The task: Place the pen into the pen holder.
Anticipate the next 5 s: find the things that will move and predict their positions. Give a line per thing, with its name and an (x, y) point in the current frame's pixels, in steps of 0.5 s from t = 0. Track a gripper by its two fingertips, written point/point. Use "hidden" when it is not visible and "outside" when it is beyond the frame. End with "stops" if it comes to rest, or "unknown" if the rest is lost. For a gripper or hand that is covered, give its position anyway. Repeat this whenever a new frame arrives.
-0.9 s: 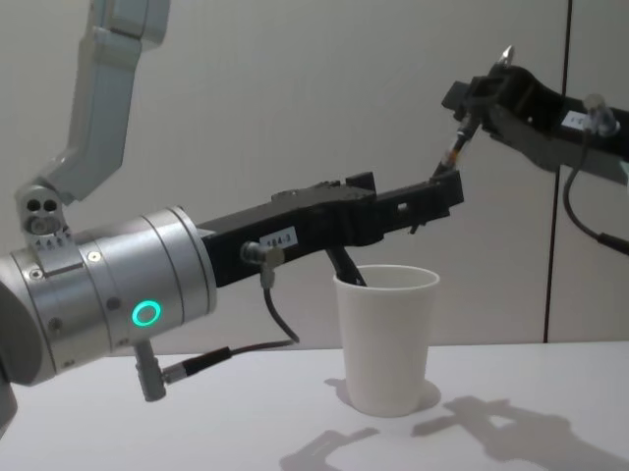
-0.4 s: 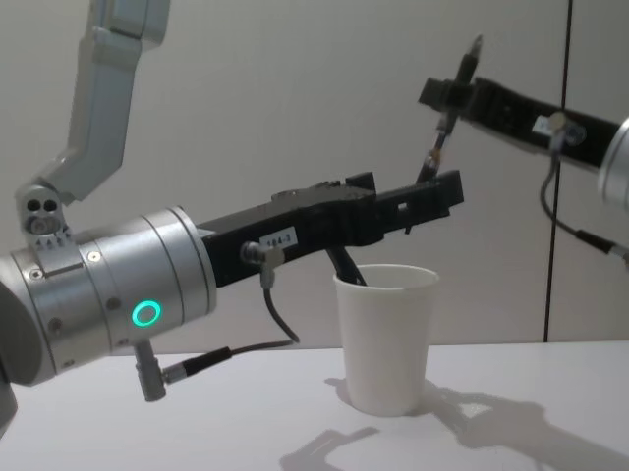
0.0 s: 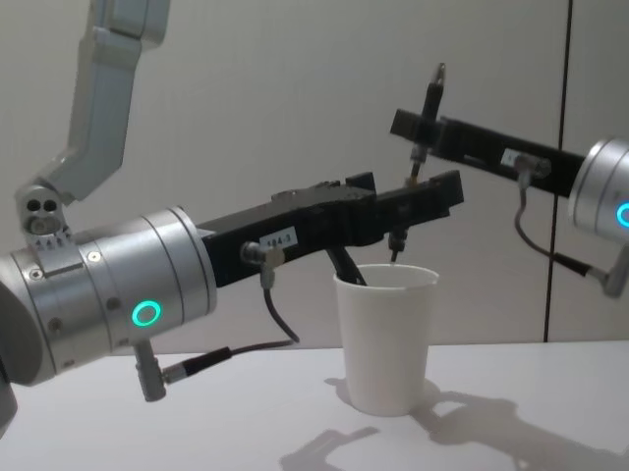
black pen with silver tip: (418, 163) (416, 194) (419, 214) (412, 268) (405, 323) stops
left gripper: (454, 186)/(365, 184) (454, 186)/(365, 184) (454, 186)/(365, 184) (454, 186)/(365, 184) (454, 186)/(365, 184) (454, 186)/(365, 184) (450, 190)/(361, 187) (424, 210)/(334, 200) (377, 234)/(287, 212) (330, 243)/(238, 212) (315, 244)/(222, 209)
right gripper: (413, 129)/(399, 123) (409, 164)/(395, 157) (415, 180)/(398, 176) (387, 189)/(409, 182) (360, 198)/(421, 187) (399, 174)/(467, 164) (456, 163)/(530, 154) (476, 182)/(552, 171) (508, 222)/(590, 209) (538, 252)/(623, 239) (544, 259)/(627, 246)

